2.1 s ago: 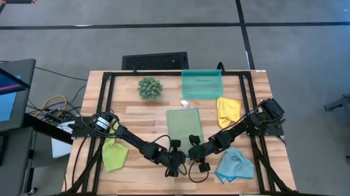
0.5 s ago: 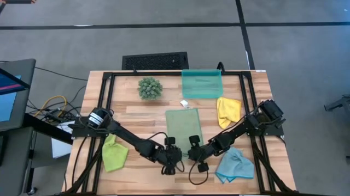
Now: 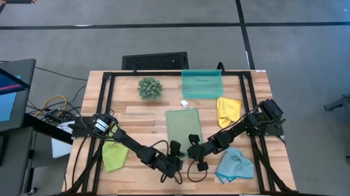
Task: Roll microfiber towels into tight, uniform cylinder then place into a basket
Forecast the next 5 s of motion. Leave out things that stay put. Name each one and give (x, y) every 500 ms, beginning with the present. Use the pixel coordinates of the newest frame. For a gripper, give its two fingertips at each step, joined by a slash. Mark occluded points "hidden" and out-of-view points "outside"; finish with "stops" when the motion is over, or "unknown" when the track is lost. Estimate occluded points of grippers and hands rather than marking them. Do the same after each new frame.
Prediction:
robot's left gripper: (184, 154)/(183, 159) (180, 152)/(180, 155) (179, 157)/(179, 157) (179, 156)/(179, 157) (179, 152)/(178, 159) (184, 157)/(182, 164) (182, 150)/(181, 156) (179, 153)/(179, 155) (180, 157)/(180, 157) stops
robot's right gripper: (189, 158)/(189, 155) (189, 158)/(188, 155) (191, 158)/(190, 152) (187, 158)/(185, 150) (188, 156)/(187, 155) (186, 155)/(186, 154) (186, 154)/(186, 152) (186, 154)/(186, 152) (188, 153)/(187, 148) (190, 161)/(187, 155) (193, 161)/(191, 156)

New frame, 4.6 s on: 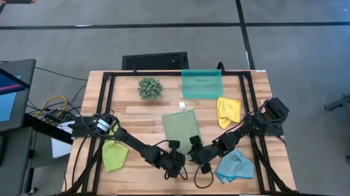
robot's right gripper: (190, 161)/(188, 154) (194, 161)/(192, 158) (195, 160)/(195, 158) (194, 158)/(194, 157) (194, 158)/(194, 157) (198, 161)/(197, 157) (193, 171)/(190, 166) (188, 166)/(185, 159) (187, 162)/(187, 161) stops

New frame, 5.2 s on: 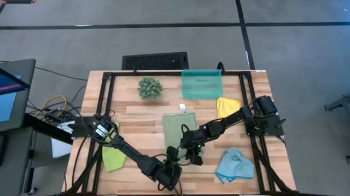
sage green towel: (181, 139) (181, 138) (181, 138) (182, 137) (182, 137) (182, 137) (184, 144) (187, 149) stops
robot's left gripper: (179, 160)/(178, 164) (175, 160)/(175, 161) (172, 159)/(172, 159) (172, 159)/(172, 159) (172, 159)/(172, 159) (172, 159)/(172, 160) (171, 165)/(171, 166) (164, 161)/(163, 165) (171, 169)/(170, 172) (173, 173)/(172, 177) (174, 173)/(171, 179)
robot's right gripper: (186, 159)/(186, 159) (187, 161)/(187, 159) (190, 162)/(189, 159) (193, 166)/(191, 162) (195, 162)/(192, 154) (198, 160)/(197, 158) (199, 171)/(198, 170) (202, 172)/(201, 171) (201, 171)/(200, 171) (200, 169)/(200, 169) (204, 174)/(204, 174)

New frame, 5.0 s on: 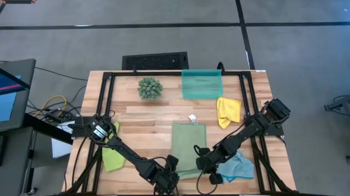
sage green towel: (189, 150) (190, 151) (191, 152) (190, 152) (188, 152) (187, 151) (186, 149) (187, 147) (190, 143) stops
robot's left gripper: (174, 173)/(171, 179) (175, 173)/(172, 179) (181, 160)/(179, 164) (187, 144)/(187, 146) (179, 143)/(179, 143) (184, 130)/(184, 130) (189, 117)/(189, 117) (178, 128)/(178, 128) (181, 120)/(181, 120) (179, 150)/(179, 150) (186, 167)/(182, 173)
robot's right gripper: (204, 174)/(204, 174) (205, 174)/(205, 174) (207, 177)/(207, 176) (206, 176)/(206, 175) (205, 175)/(205, 174) (204, 175)/(204, 174) (201, 170)/(201, 170) (202, 171)/(202, 170) (202, 170)/(202, 169) stops

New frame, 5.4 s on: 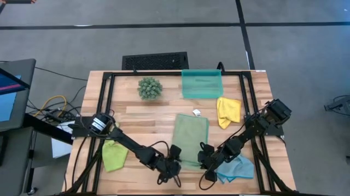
robot's left gripper: (181, 160)/(178, 167) (175, 163)/(175, 164) (176, 165)/(176, 165) (176, 166)/(176, 166) (177, 165)/(177, 166) (178, 160)/(176, 165) (181, 171)/(178, 175) (184, 167)/(182, 172) (183, 167)/(183, 167) (181, 164)/(181, 164) (181, 164)/(181, 164)
robot's right gripper: (200, 168)/(200, 167) (202, 169)/(202, 167) (204, 168)/(203, 161) (194, 174)/(192, 165) (192, 168)/(191, 166) (193, 171)/(192, 169) (193, 169)/(192, 168) (193, 169)/(193, 168) (193, 169)/(193, 168) (194, 170)/(193, 168) (198, 167)/(197, 163)

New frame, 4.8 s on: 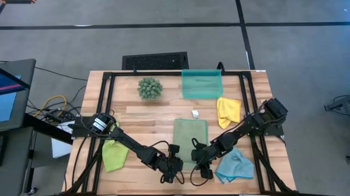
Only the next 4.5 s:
robot's left gripper: (181, 164)/(181, 164) (181, 164)/(181, 164) (182, 160)/(182, 160) (178, 154)/(178, 154) (176, 156)/(176, 156) (173, 154)/(173, 154) (177, 161)/(177, 161) (174, 160)/(174, 160) stops
robot's right gripper: (197, 170)/(196, 166) (196, 168)/(196, 167) (198, 165)/(198, 165) (198, 165)/(198, 164) (198, 164)/(198, 164) (198, 164)/(198, 163) (198, 164)/(198, 163) (200, 165)/(200, 164) (202, 165)/(202, 163) (201, 160)/(201, 159)

